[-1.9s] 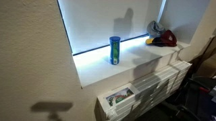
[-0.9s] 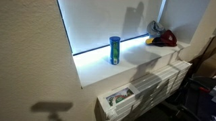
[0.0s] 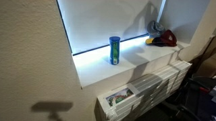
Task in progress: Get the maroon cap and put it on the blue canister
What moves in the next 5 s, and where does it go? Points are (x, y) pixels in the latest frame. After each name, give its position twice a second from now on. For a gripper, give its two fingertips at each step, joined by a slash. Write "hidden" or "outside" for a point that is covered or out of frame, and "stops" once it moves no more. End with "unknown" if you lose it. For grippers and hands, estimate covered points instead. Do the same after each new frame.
gripper: outside (194, 8)/(184, 6) (192, 25)/(181, 26) (191, 27)/(179, 27) (186, 29)/(176, 27) (183, 29)/(174, 26) (167, 25)/(160, 22) (173, 26)/(166, 24) (172, 29)/(164, 26) (171, 32)/(162, 31) (175, 30)/(166, 28)

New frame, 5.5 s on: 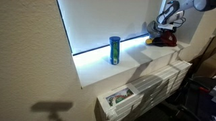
maroon cap: (168, 39) (168, 39) (168, 39) (168, 39) (167, 39) (163, 34) (155, 17) (151, 14) (146, 11) (142, 9) (138, 7)
gripper: (172, 35)/(164, 33) (171, 34)/(163, 33) (170, 31)/(163, 28) (170, 33)/(162, 31) (168, 33)/(164, 32) (163, 30)/(162, 30) (156, 10)/(156, 10) (146, 4)/(146, 4) (142, 3)/(142, 3) outside (154, 1)/(153, 1)

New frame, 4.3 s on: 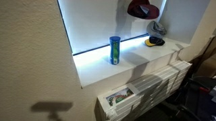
maroon cap: (143, 9) (139, 8) (135, 6) (130, 5) (122, 5) (114, 5) (113, 9) (113, 16) (113, 20) (112, 28) (115, 35)
gripper: (143, 1)/(143, 1) (159, 2)/(159, 2) (140, 4)/(139, 4) outside outside outside outside (110, 10)/(109, 10) (110, 14)/(109, 14) (109, 23)/(108, 23) (111, 21)/(110, 21)

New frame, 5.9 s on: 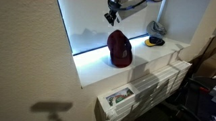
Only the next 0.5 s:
gripper: (117, 22)/(112, 25) (122, 16)/(110, 21)

